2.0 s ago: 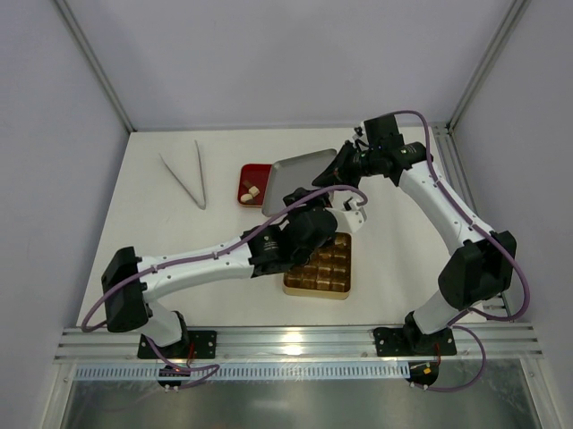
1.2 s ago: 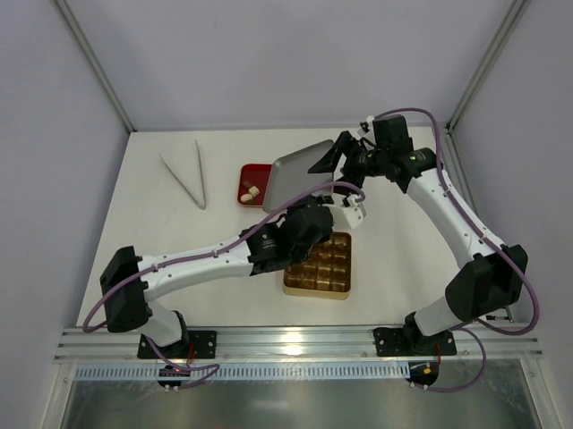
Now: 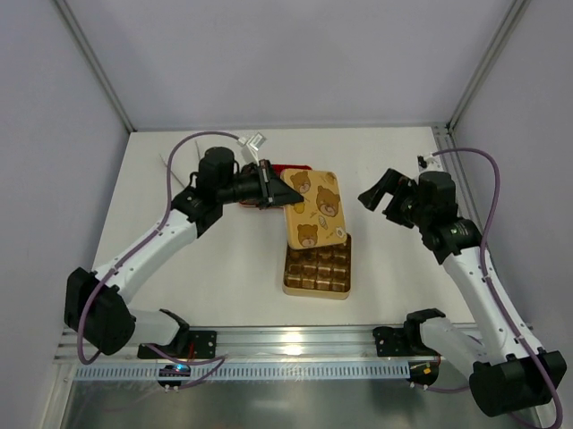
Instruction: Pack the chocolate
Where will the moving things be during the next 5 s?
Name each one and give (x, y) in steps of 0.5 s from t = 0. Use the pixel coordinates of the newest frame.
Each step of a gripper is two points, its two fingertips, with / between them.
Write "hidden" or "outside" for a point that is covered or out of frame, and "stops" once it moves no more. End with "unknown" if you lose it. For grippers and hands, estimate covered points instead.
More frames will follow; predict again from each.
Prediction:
yellow bear-print tin lid: (314, 208) (317, 231) (317, 248) (317, 251) (318, 249) (319, 252) (319, 255) (316, 258) (311, 258) stops
robot's left gripper: (302, 199)/(303, 198) (306, 220)/(307, 220) (305, 234)/(306, 233) (305, 237)/(305, 237) (304, 234)/(304, 234) (305, 237)/(305, 237) (303, 243)/(305, 240) (297, 252)/(302, 245) (289, 255)/(298, 247) (282, 258)/(293, 248) (276, 260)/(289, 251)
robot's right gripper: (361, 196)/(386, 208) (355, 221)/(380, 231) (350, 228)/(373, 238) (347, 231)/(370, 240) (345, 232)/(368, 241) (343, 234)/(365, 243) (342, 235)/(365, 244) (342, 236)/(365, 244) stops

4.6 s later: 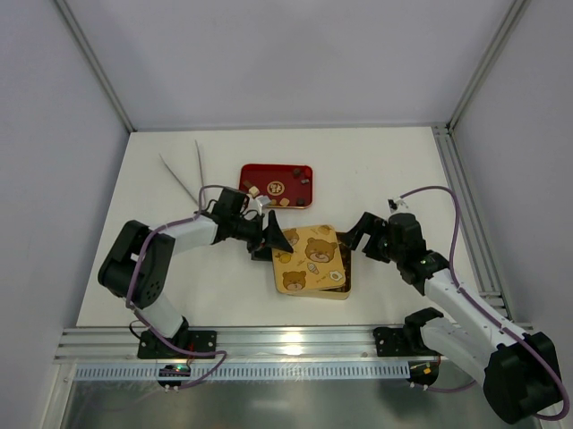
robot's left gripper: (280, 259)/(292, 250) (275, 259)/(288, 251) (274, 258)/(287, 251) (277, 254)/(288, 249) (280, 250)/(290, 246) (282, 246)/(292, 242) (280, 245)/(291, 240) (280, 246)/(293, 241) (279, 248)/(294, 243) stops
robot's right gripper: (341, 238)/(364, 246) (339, 240)/(361, 248) (334, 247)/(353, 253) (335, 248)/(352, 252) (336, 246)/(350, 250) (333, 243)/(347, 247) (330, 241)/(344, 245) (330, 245)/(344, 249) stops

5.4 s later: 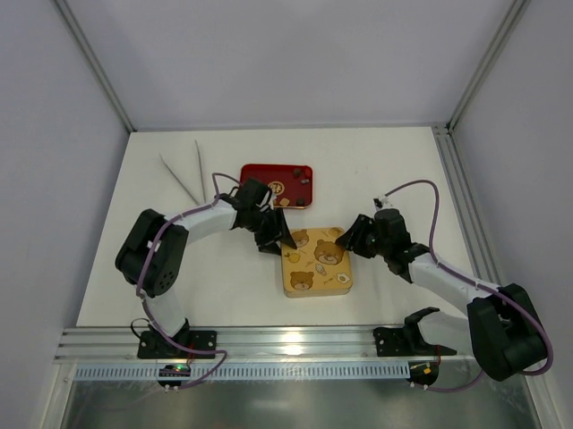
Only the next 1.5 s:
robot's left gripper: (283, 255)/(295, 249) (281, 253)/(294, 248) (260, 228)/(280, 224) (244, 194)/(266, 193)
robot's right gripper: (337, 241)/(346, 245) (337, 243)/(348, 247) (336, 222)/(352, 227) (361, 188)/(385, 193)

